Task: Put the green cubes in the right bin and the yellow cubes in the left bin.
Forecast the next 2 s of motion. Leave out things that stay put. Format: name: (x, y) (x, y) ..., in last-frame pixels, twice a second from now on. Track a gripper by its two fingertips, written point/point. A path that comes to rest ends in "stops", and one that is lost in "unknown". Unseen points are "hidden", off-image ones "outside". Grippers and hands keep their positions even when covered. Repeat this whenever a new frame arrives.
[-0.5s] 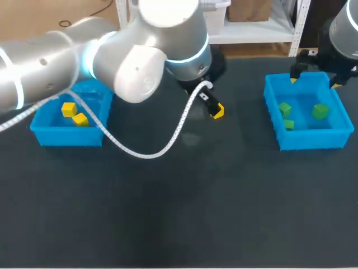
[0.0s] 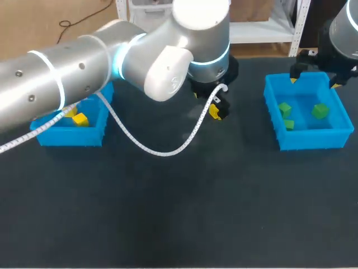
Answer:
yellow cube: (216, 110) (216, 110) (179, 91) (142, 71) (106, 52)
robot's left gripper: (199, 98)/(219, 117) (202, 98)/(222, 117) (206, 104)/(218, 116) (189, 78)/(197, 86) (102, 49)/(113, 55)

